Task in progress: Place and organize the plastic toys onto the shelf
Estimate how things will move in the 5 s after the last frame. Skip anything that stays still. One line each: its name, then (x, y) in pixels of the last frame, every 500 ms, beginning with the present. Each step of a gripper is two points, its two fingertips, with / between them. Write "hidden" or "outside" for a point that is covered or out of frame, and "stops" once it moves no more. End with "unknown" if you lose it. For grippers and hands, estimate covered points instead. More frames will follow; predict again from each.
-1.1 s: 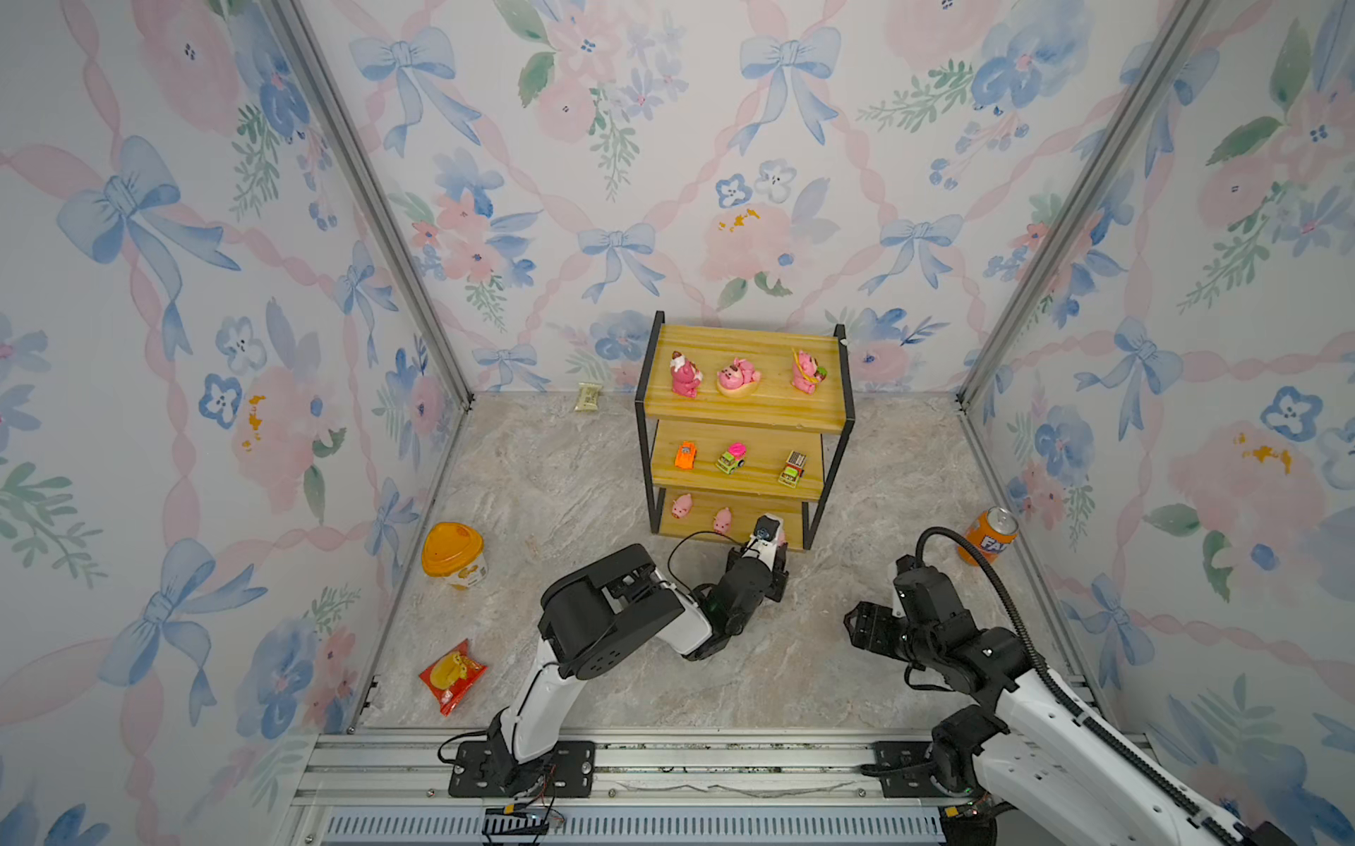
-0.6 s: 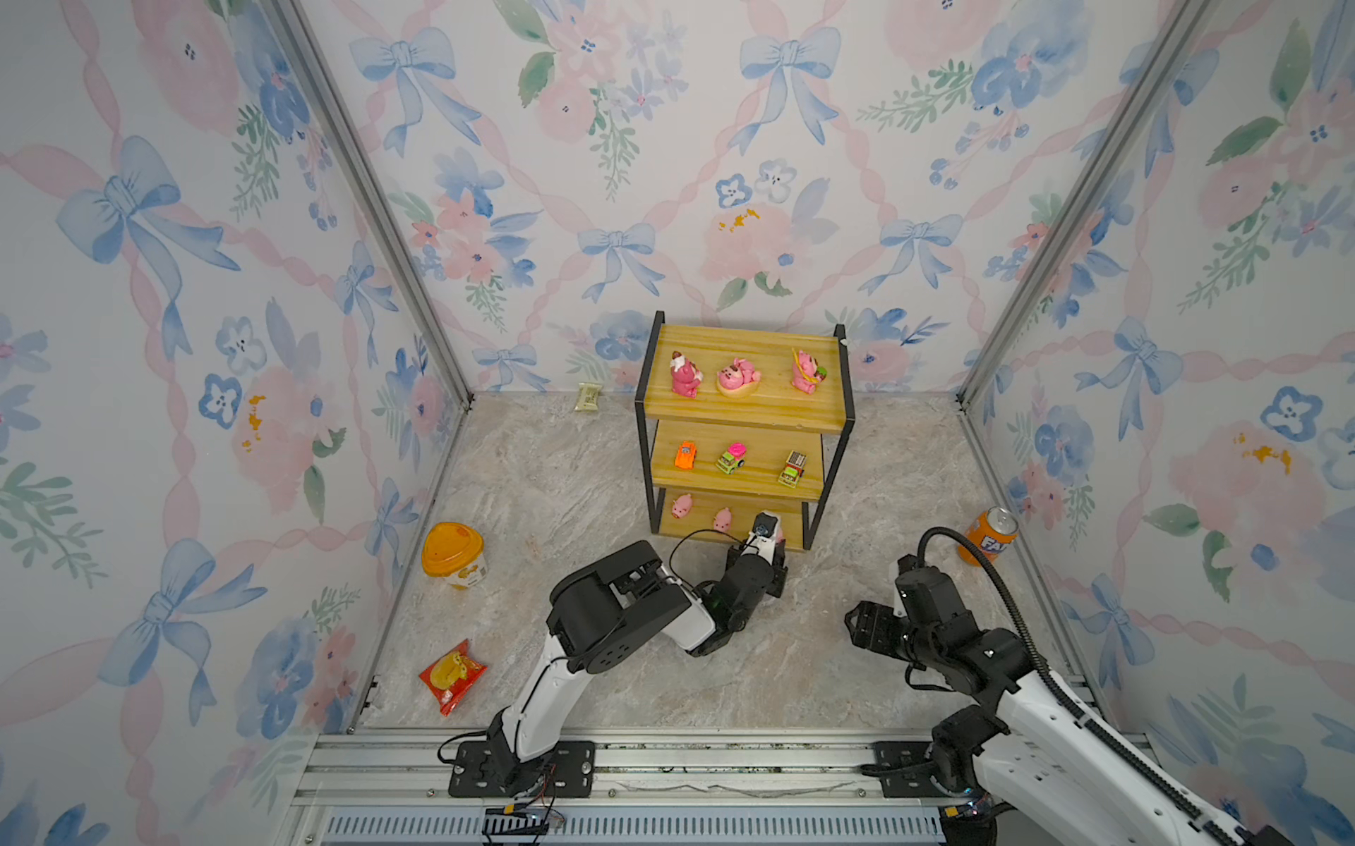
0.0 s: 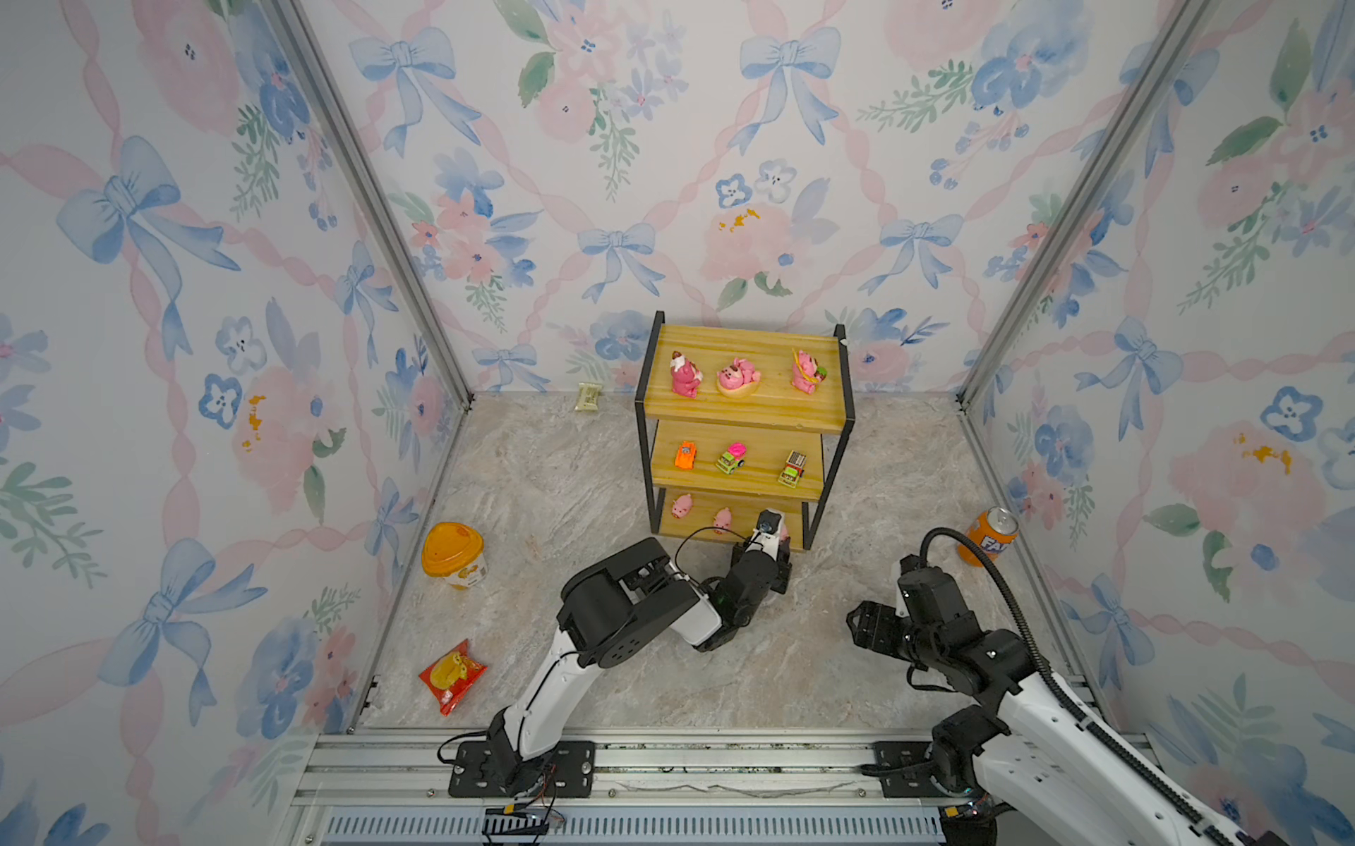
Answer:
robot's left gripper: (772, 533)/(789, 540) (774, 528)/(791, 535) (776, 523)/(794, 529) (774, 521)/(794, 528) (770, 521)/(796, 529) (767, 532)/(794, 543) (751, 531)/(780, 544) (713, 554)/(730, 560) (701, 562)/(715, 567) (693, 553)/(714, 561) (638, 533)/(673, 542)
robot's right gripper: (849, 618)/(887, 629) (850, 617)/(889, 628) (851, 617)/(890, 629) (850, 619)/(889, 631) (851, 618)/(890, 630) (850, 620)/(889, 632) (850, 620)/(888, 633) (848, 620)/(886, 632) (849, 619)/(887, 631) (848, 602)/(887, 612) (861, 525)/(904, 530)

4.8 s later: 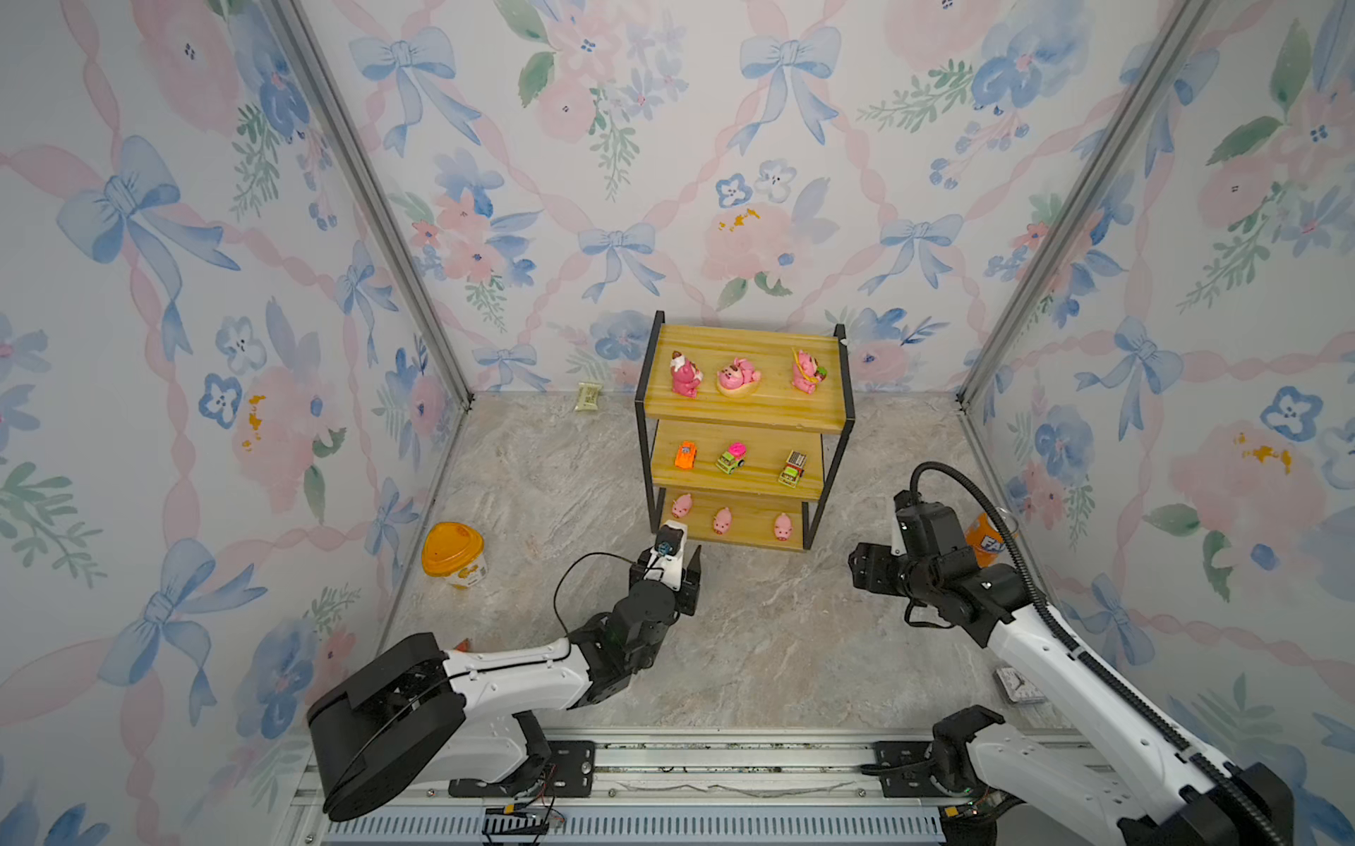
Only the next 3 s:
robot's left gripper: (671, 539)/(699, 548) (571, 518)/(630, 525) (496, 541)/(553, 537) (527, 523)/(578, 524) (525, 511)/(576, 511) stops
robot's right gripper: (851, 559)/(893, 564) (887, 488)/(932, 494) (914, 496)/(953, 507) (892, 510)/(930, 517) (871, 506)/(921, 508) stops

